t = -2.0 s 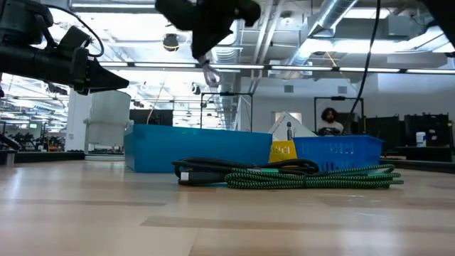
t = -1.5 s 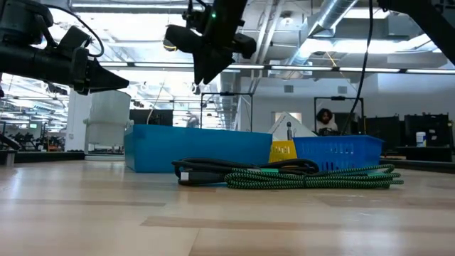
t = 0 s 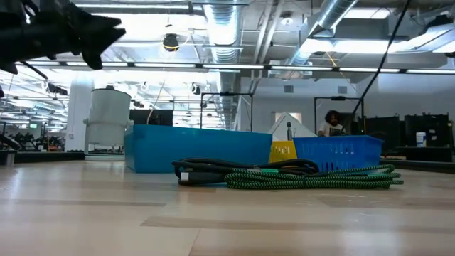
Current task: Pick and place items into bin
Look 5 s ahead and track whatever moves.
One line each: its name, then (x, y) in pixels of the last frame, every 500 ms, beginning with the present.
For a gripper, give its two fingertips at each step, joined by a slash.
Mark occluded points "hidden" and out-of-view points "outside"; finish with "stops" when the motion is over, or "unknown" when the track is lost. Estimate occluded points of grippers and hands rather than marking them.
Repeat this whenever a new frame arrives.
black coiled cable: (243, 171) (243, 171) (243, 171) (243, 171) (243, 171) (243, 171) (243, 171) (244, 172) (247, 172) (262, 153) (247, 104)
green braided cable: (312, 178) (312, 178) (312, 178) (312, 178) (312, 178) (312, 178) (312, 178) (314, 178) (322, 180) (335, 181) (341, 182)
robot's left gripper: (124, 29)/(121, 22) (123, 12)/(114, 1) (156, 14)/(147, 3) (202, 53)/(194, 40) (226, 123)/(220, 116) (208, 141)/(199, 135) (211, 148)/(203, 144) (212, 166)/(203, 163) (208, 164)/(207, 164) (223, 151)/(223, 151) (230, 88)/(230, 88)
robot's right gripper: outside outside (328, 2)/(335, 4) (333, 14)/(339, 17) (346, 17)/(350, 21) stops

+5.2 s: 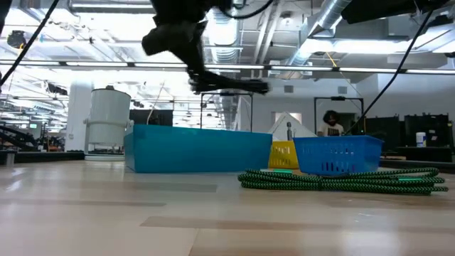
black coiled cable: (227, 84) (175, 104) hidden hidden hidden hidden hidden hidden hidden hidden hidden
green braided cable: (341, 182) (341, 182) (341, 182) (341, 182) (341, 182) (340, 181) (339, 179) (337, 179) (335, 179) (299, 136) (255, 83)
robot's left gripper: (204, 75)/(204, 75) (182, 85)/(181, 87) (236, 79)/(235, 80) (261, 96)/(257, 94) (278, 132)/(273, 129) (284, 168)/(278, 165) (281, 171)/(280, 170) (272, 171)/(272, 175) (268, 175)/(268, 175) (267, 128)/(267, 128) (231, 67)/(231, 67)

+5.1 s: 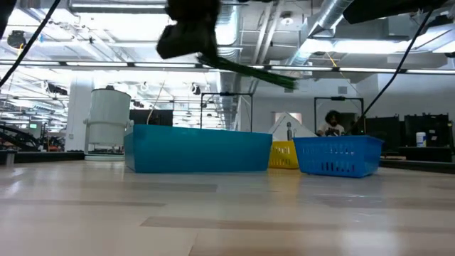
green braided cable: (247, 72) (211, 100) hidden hidden hidden hidden hidden hidden hidden hidden hidden
robot's left gripper: (217, 61)/(217, 61) (182, 91)/(182, 91) (178, 95)/(177, 99) (188, 57)/(189, 66) outside (142, 0)/outside (122, 23)/(113, 9) (116, 32)/(107, 19) outside (96, 14)/outside (99, 21)/(83, 7)
robot's right gripper: (346, 17)/(350, 21) (346, 16)/(349, 20) (346, 16)/(349, 20) (345, 15)/(349, 19) (342, 7)/(346, 12) outside outside outside outside outside outside

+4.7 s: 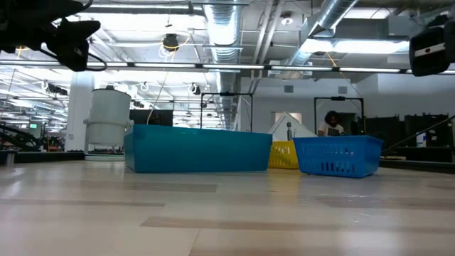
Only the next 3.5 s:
robot's left gripper: (97, 21)/(82, 6) (98, 23)/(83, 8) (93, 70)/(77, 62) stops

